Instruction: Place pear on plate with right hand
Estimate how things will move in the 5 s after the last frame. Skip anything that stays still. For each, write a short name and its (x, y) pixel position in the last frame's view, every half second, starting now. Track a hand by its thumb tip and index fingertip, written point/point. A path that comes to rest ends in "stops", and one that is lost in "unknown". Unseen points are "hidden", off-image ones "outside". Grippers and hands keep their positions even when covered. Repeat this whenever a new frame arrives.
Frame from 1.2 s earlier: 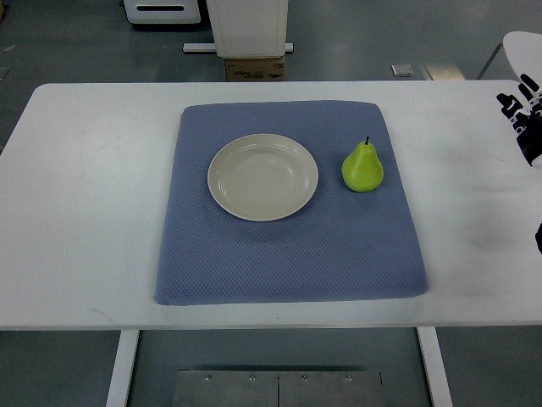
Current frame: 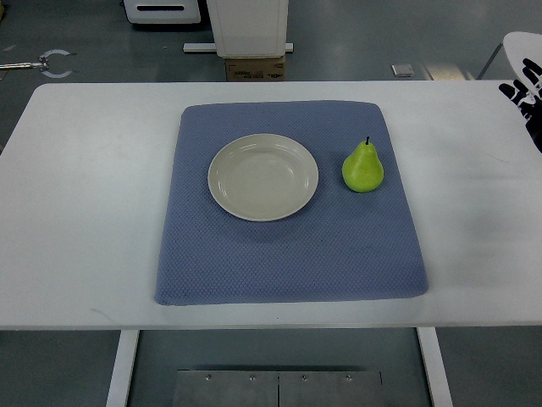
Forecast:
green pear: (362, 169) (362, 169) (362, 169) (362, 169) (362, 169) (362, 169) (362, 169) (362, 169) (361, 167) (357, 160) (350, 149)
black and white robot hand: (500, 86)/(524, 60) (456, 113)/(472, 71) (406, 143)/(415, 83) (377, 193)/(384, 135) (363, 181)/(374, 128) (358, 178)/(369, 129) (357, 182)/(367, 135) (355, 185)/(365, 140) (349, 182)/(365, 141) (345, 173)/(361, 135) (338, 162)/(356, 125)

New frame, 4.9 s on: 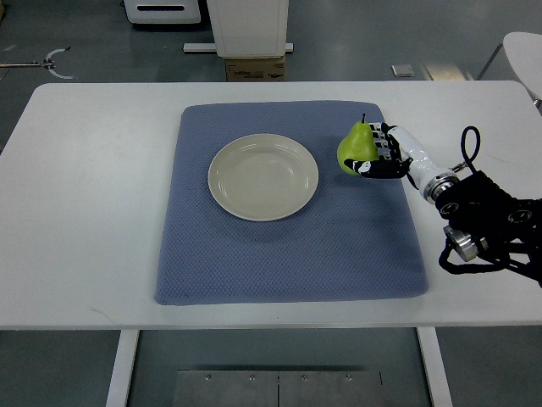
green pear: (358, 150) (322, 146) (287, 142) (259, 142) (265, 162) (270, 163) (271, 164) (270, 166) (267, 172) stops
black and white robot hand: (346, 162)/(364, 125) (310, 160)/(327, 121) (275, 158)/(290, 117) (247, 160)/(260, 117) (253, 180)/(263, 136) (258, 181)/(268, 137) (258, 182)/(267, 136) (257, 186)/(263, 137) (250, 199)/(252, 140) (245, 188)/(246, 130) (302, 148)/(314, 105)

